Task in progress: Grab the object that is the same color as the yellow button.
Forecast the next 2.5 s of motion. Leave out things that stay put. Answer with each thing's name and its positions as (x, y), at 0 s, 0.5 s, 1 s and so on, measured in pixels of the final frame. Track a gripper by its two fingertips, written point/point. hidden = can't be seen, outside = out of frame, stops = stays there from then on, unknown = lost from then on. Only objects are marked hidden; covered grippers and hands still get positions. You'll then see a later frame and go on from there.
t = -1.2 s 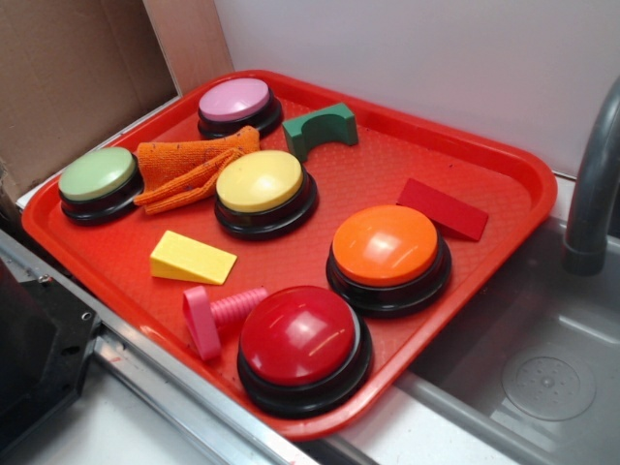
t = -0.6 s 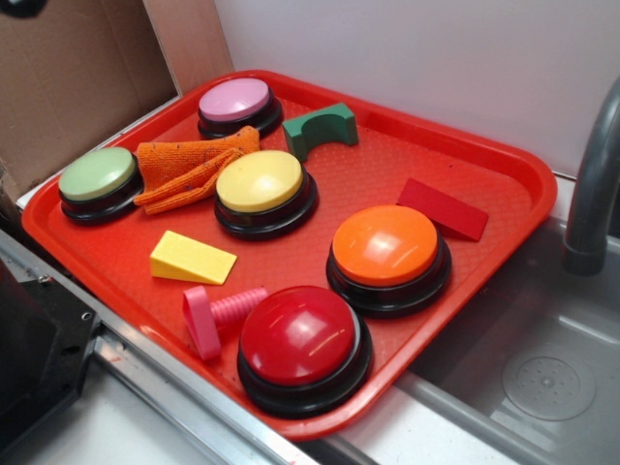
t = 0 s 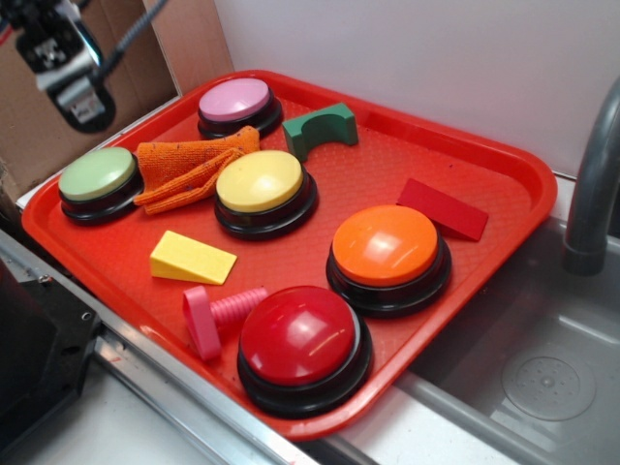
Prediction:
yellow wedge block: (191, 259) (191, 259) (191, 259) (192, 255) (187, 208) (182, 163)
robot's right gripper: (104, 69)/(122, 105) (171, 155)/(187, 206) (195, 224)/(202, 279) (199, 242)/(197, 294) (192, 238)/(189, 278) (175, 140)/(190, 173)

